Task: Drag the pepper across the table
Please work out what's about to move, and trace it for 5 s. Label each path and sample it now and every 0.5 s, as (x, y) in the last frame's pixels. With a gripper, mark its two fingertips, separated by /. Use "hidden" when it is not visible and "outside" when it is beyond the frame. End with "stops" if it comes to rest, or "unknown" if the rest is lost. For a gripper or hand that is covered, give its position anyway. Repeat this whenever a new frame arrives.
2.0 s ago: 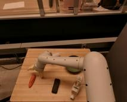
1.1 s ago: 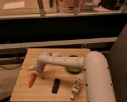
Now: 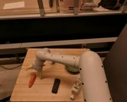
red pepper: (32, 81) (32, 81) (32, 81) (32, 81) (32, 81) (32, 81) (32, 81) (30, 81) (31, 81) (31, 81) (35, 82)
robot's right gripper: (39, 78)/(27, 72) (37, 79)/(24, 74) (37, 80)/(24, 75) (36, 80)/(24, 76) (36, 81)/(24, 77) (37, 81)/(25, 77) (34, 80)/(27, 79) (31, 79)/(30, 79) (31, 79)/(30, 79) (31, 80)/(31, 79) (36, 80)/(35, 80)

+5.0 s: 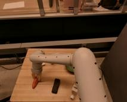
red pepper: (35, 82) (37, 81) (39, 80) (41, 79) (41, 79) (42, 79) (42, 78) (43, 78) (43, 78) (44, 78) (44, 78)
robot's right gripper: (36, 80)/(35, 80) (38, 79)/(38, 78) (40, 78)/(39, 77) (41, 77)/(41, 77) (42, 77)/(41, 76) (43, 77)/(42, 76) (43, 76)/(43, 76) (44, 76)/(43, 76) (44, 76)/(44, 76) (45, 76)/(44, 76) (46, 76)/(45, 76)

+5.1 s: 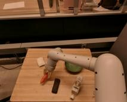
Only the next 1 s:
red pepper: (44, 78) (46, 78) (47, 79)
robot's right gripper: (46, 76)/(45, 76) (47, 76)/(47, 76) (49, 77)/(48, 76)

